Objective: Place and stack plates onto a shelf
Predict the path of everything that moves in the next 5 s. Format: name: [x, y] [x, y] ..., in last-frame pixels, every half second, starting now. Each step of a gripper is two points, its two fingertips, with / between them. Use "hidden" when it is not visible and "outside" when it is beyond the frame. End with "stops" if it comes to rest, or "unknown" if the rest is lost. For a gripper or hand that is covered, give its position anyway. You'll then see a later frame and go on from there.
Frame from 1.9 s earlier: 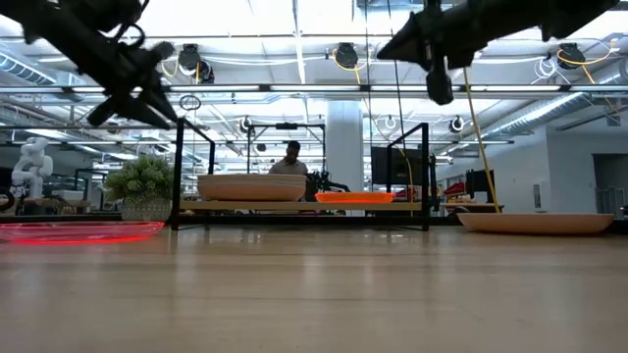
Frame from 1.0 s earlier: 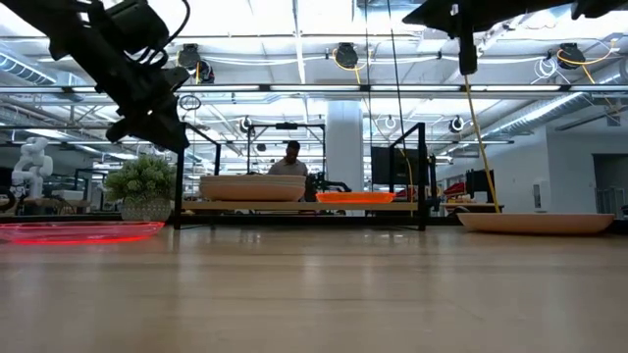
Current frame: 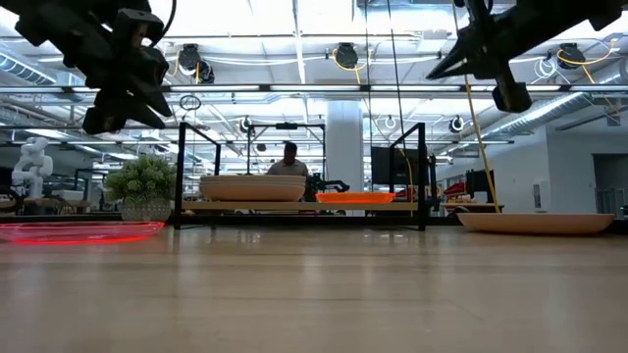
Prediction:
peach plate: [535, 223] [535, 223] [535, 223] [535, 223] [535, 223] [527, 220] [517, 218] [515, 178] [512, 138] [502, 95] [468, 69]
robot's left gripper: [164, 127]/[170, 115] [144, 115]/[148, 100] stops
robot's right gripper: [427, 75]/[427, 75] [465, 106]/[465, 108] [478, 150]/[476, 149] [501, 186]/[498, 183] [513, 209]/[510, 206] [522, 223]/[521, 222] [513, 216]/[513, 216] [506, 180]/[506, 180] [498, 136]/[498, 136] [483, 84]/[483, 84] [452, 59]/[452, 59]

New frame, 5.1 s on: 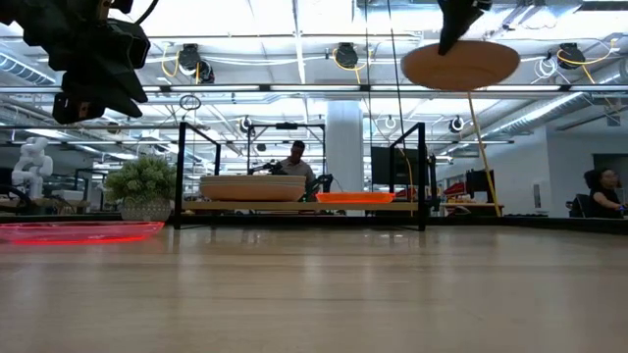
peach plate: [460, 65] [409, 41] [353, 34] [315, 46] [310, 49] [304, 47] [303, 42] [291, 61] [269, 84] [241, 55] [251, 68]
robot's left gripper: [140, 115]/[145, 102] [196, 38]/[197, 19] [232, 10]/outside [248, 68]/[271, 36] [259, 70]/[270, 56] [264, 64]/[266, 62] [264, 65]/[265, 64] [256, 74]/[257, 73] [230, 96]/[231, 96] [195, 60]/[197, 59] [201, 88]/[202, 87]
robot's right gripper: [445, 55]/[445, 55] [406, 24]/[406, 24] [365, 13]/[365, 13] [334, 35]/[334, 35] [331, 45]/[331, 45] [318, 41]/[316, 40] [309, 27]/[308, 33] outside outside outside outside

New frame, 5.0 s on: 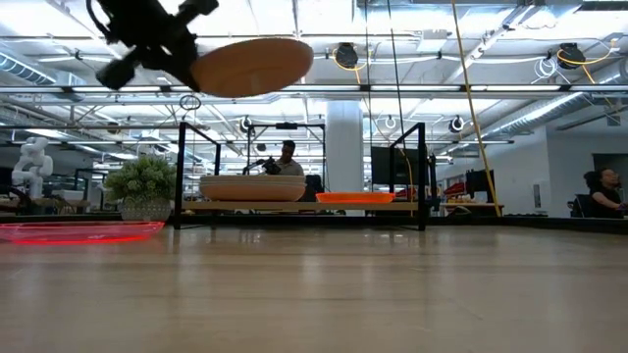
peach plate: [251, 68] [270, 110] [270, 121] [267, 133] [264, 146] [261, 156] [258, 163] [257, 170] [256, 176] stops
robot's left gripper: [201, 88]/[202, 87] [221, 129]/[223, 127] [221, 138]/[223, 136] [221, 160]/[223, 158] [219, 162]/[220, 160] [219, 163]/[224, 157] [224, 165]/[234, 153] [233, 142]/[243, 129] [229, 93]/[243, 77] [121, 120]/[143, 107] [44, 169]/[76, 158]

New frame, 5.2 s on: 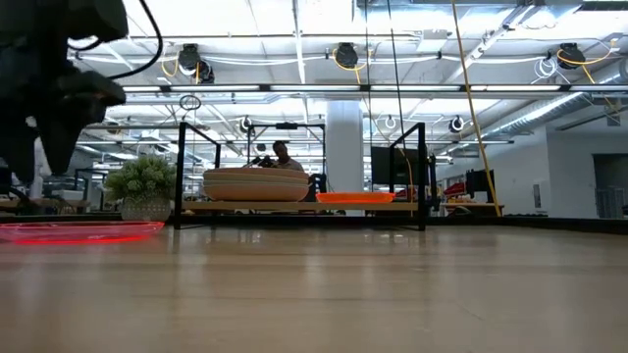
translucent pink plate: [78, 231] [78, 231] [78, 231] [78, 231] [86, 231] [103, 228] [138, 203] [198, 128] [253, 56] [274, 33] [288, 43]
robot's left gripper: [27, 182]/[60, 175] [50, 196]/[75, 190] [71, 208]/[91, 206] [71, 233]/[91, 231] [80, 233]/[91, 231] [86, 231]/[88, 231] [102, 209]/[102, 209] [154, 135]/[154, 135] [214, 82]/[215, 82] [232, 52]/[232, 51] [249, 73]/[250, 72]
robot's right gripper: outside outside outside outside outside outside outside outside outside/[348, 9] outside [341, 16]/[347, 28]

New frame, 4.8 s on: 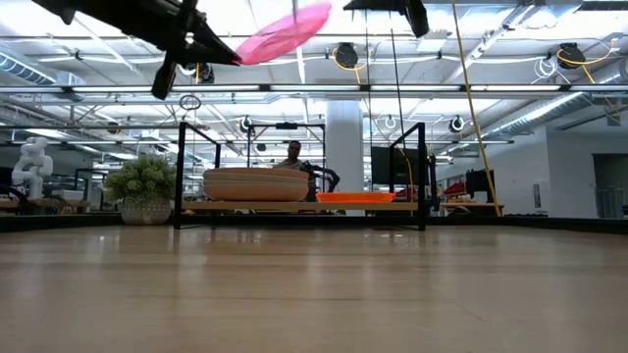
translucent pink plate: [283, 34] [297, 57] [302, 56] [306, 55] [308, 54] [326, 64] [342, 73] [349, 80] [349, 85] [345, 102] [352, 138]
robot's left gripper: [241, 60]/[241, 60] [254, 79]/[254, 79] [255, 73]/[255, 73] [256, 65]/[256, 65] [258, 54]/[263, 32] [239, 55]/[251, 6] [220, 56]/[232, 13] [217, 61]/[231, 22] [215, 69]/[231, 33] [218, 69]/[233, 30] [219, 66]/[233, 27]
robot's right gripper: outside/[343, 5] [346, 36]/[353, 47] [347, 39]/[353, 48] [352, 53]/[352, 53] [353, 56]/[353, 56] [361, 58]/[361, 58] [384, 67]/[384, 67] [377, 82]/[377, 82] [384, 108]/[384, 108] [372, 113]/[372, 113] [383, 144]/[383, 144]

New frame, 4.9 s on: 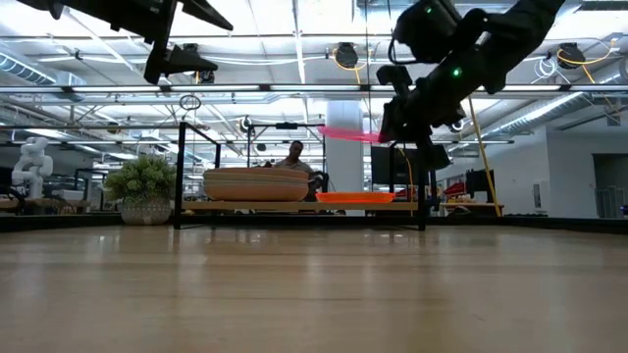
translucent pink plate: [351, 134] [354, 153] [346, 174] [348, 179] [350, 185] [350, 185] [351, 190] [352, 195] stops
robot's left gripper: [219, 67]/[233, 28] [219, 66]/[233, 28] [218, 69]/[233, 32] [217, 73]/[232, 36] [217, 74]/[232, 36] [216, 74]/[232, 36] [219, 72]/[232, 31] [221, 68]/[231, 25] [227, 42]/[228, 14] [227, 17]/[226, 6] [229, 9]/[228, 0]
robot's right gripper: [382, 139]/[382, 139] [385, 153]/[385, 153] [377, 178]/[377, 178] [378, 178]/[379, 180] [376, 173]/[380, 184] [369, 153]/[374, 176] [376, 140]/[386, 164] [360, 105]/[373, 130] [359, 63]/[365, 76] [363, 34]/[363, 35] [376, 24]/[376, 24]

